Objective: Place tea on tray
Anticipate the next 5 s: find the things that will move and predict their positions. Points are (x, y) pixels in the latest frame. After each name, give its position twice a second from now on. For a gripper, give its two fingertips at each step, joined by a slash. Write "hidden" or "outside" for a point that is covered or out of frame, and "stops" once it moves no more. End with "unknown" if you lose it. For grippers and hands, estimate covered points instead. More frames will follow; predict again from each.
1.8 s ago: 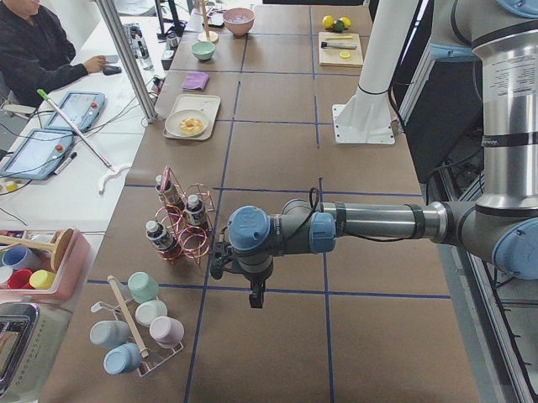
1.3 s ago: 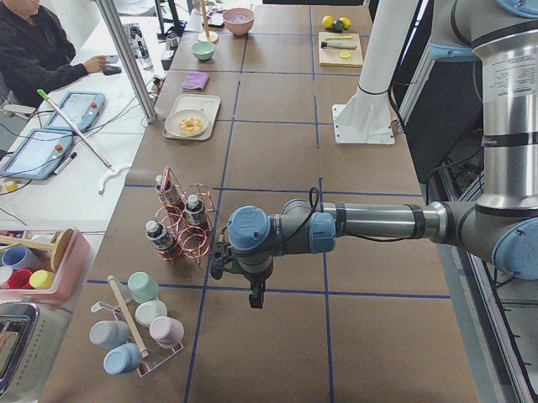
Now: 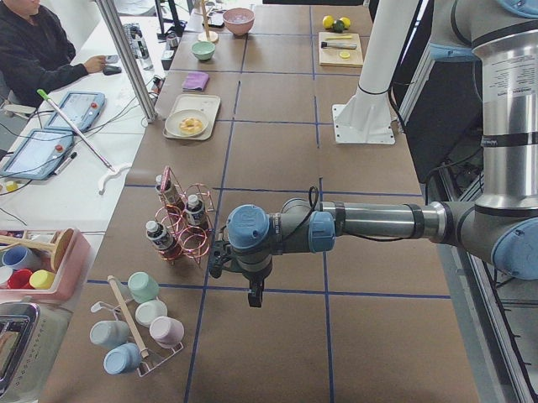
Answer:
robot's left gripper: (259, 300)/(262, 269) (250, 288)/(256, 257) (232, 251)/(241, 223) (220, 223)/(229, 196) (212, 209)/(218, 185) (201, 203)/(207, 180) (186, 208)/(193, 187) (190, 208)/(196, 186) (191, 207)/(197, 189) stops

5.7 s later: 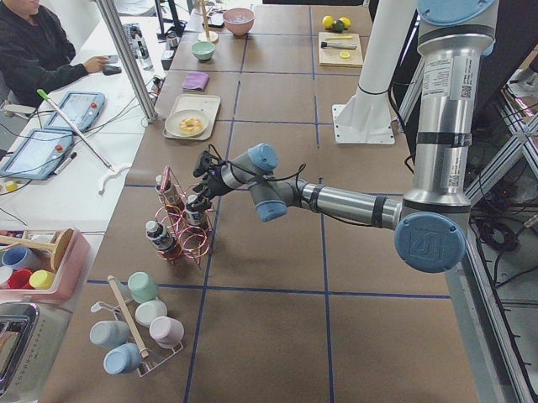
tea bottle with white cap: (197, 214) (197, 214) (195, 213) (191, 214) (195, 202) (203, 183) (219, 158) (237, 131) (250, 115) (259, 106) (258, 102)
tea bottle with white cap: (163, 240) (163, 240) (162, 240) (158, 242) (164, 241) (174, 239) stops
robot's left gripper: (189, 208)/(194, 192) (188, 207)/(193, 193) (186, 204)/(189, 196) (179, 204)/(182, 196) (183, 185)/(186, 177) (191, 169)/(193, 161) (202, 145)/(204, 137) (222, 115)/(224, 108) (247, 97)/(248, 92) (253, 91)/(253, 86) (252, 88)/(253, 83)

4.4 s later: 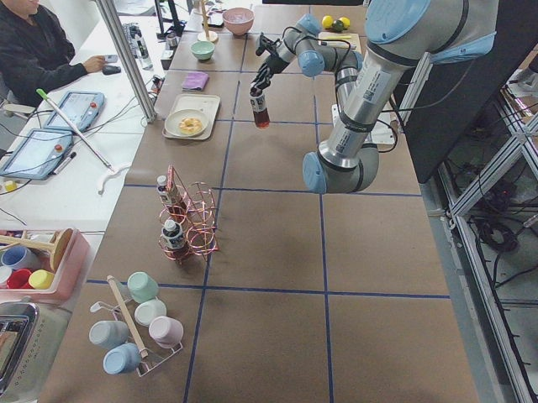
robot's left gripper: (252, 92)/(253, 87) (253, 89)/(253, 84) (253, 89)/(253, 84) (254, 91)/(255, 85) (257, 89)/(257, 76) (258, 80)/(259, 64) (252, 103)/(255, 89) (249, 136)/(253, 121) (248, 167)/(255, 152) (238, 195)/(247, 178) (224, 231)/(236, 209)
robot's right gripper: outside outside outside outside outside outside outside (249, 2)/outside (247, 26)/(248, 19) (252, 55)/(255, 47) (253, 75)/(257, 64)

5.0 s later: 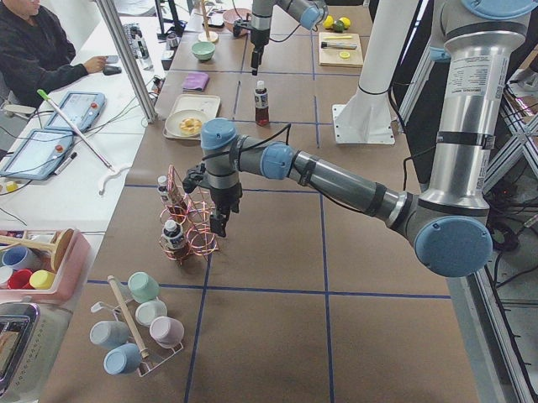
tea bottle with white cap: (261, 104) (261, 104) (261, 104) (261, 104) (261, 104) (247, 99) (233, 94) (218, 89) (201, 83) (197, 83) (197, 86)
robot's left gripper: (224, 229)/(236, 208) (218, 263)/(232, 238) (217, 269)/(231, 244) (217, 269)/(231, 244) (217, 269)/(231, 244) (217, 270)/(231, 245) (217, 275)/(231, 249) (221, 287)/(233, 258) (228, 291)/(239, 261) stops
robot's right gripper: (253, 74)/(257, 64) (256, 87)/(259, 76) (259, 94)/(261, 83) (258, 93)/(260, 84) (257, 91)/(259, 83) (256, 86)/(257, 82) (241, 74)/(242, 70) (216, 70)/(217, 67) (196, 62)/(198, 58) (191, 67)/(192, 63) (191, 69)/(193, 65)

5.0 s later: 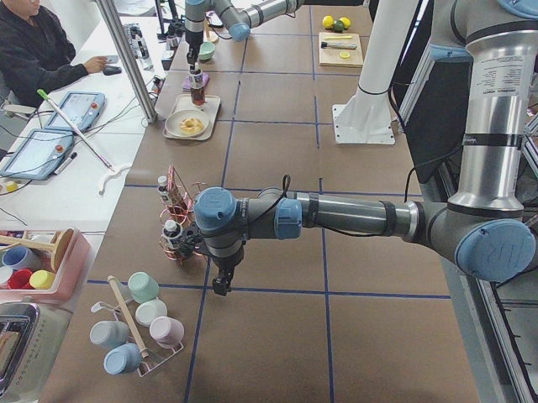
robot's left gripper: (228, 289)/(239, 259) (227, 289)/(239, 259) (227, 290)/(239, 260) (229, 292)/(240, 262) (239, 303)/(247, 272) stops
robot's right gripper: (191, 69)/(193, 65) (192, 70)/(194, 65) (189, 65)/(194, 55) (207, 43)/(210, 35) (235, 20)/(234, 12) (250, 3)/outside outside (275, 2)/outside (274, 2)/outside stops

